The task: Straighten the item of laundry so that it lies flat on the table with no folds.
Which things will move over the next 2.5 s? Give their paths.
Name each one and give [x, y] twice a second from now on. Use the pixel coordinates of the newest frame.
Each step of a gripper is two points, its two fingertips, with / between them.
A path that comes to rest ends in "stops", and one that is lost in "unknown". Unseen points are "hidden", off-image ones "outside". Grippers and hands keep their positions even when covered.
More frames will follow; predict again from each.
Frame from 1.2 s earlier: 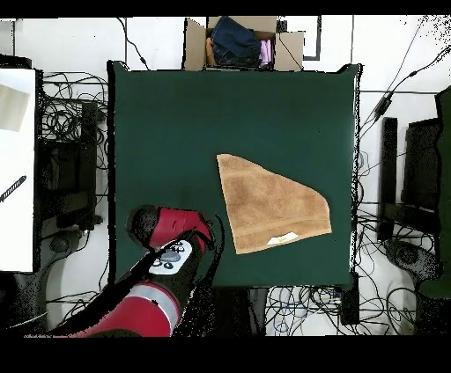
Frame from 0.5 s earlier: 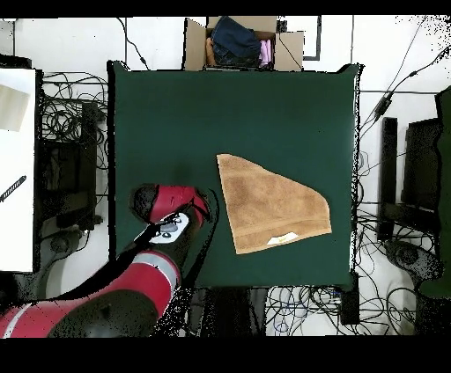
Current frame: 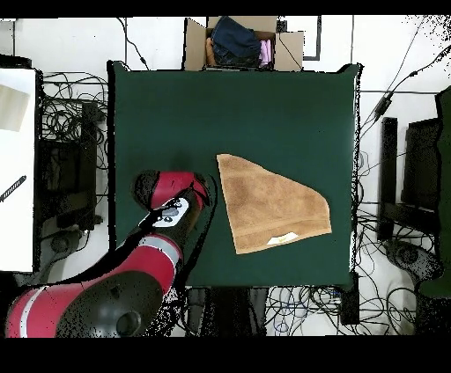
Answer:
gripper: [181, 234]/[193, 230] [180, 232]/[192, 228] [177, 225]/[189, 221] [174, 220]/[185, 216] [171, 214]/[183, 210] [168, 204]/[180, 199]

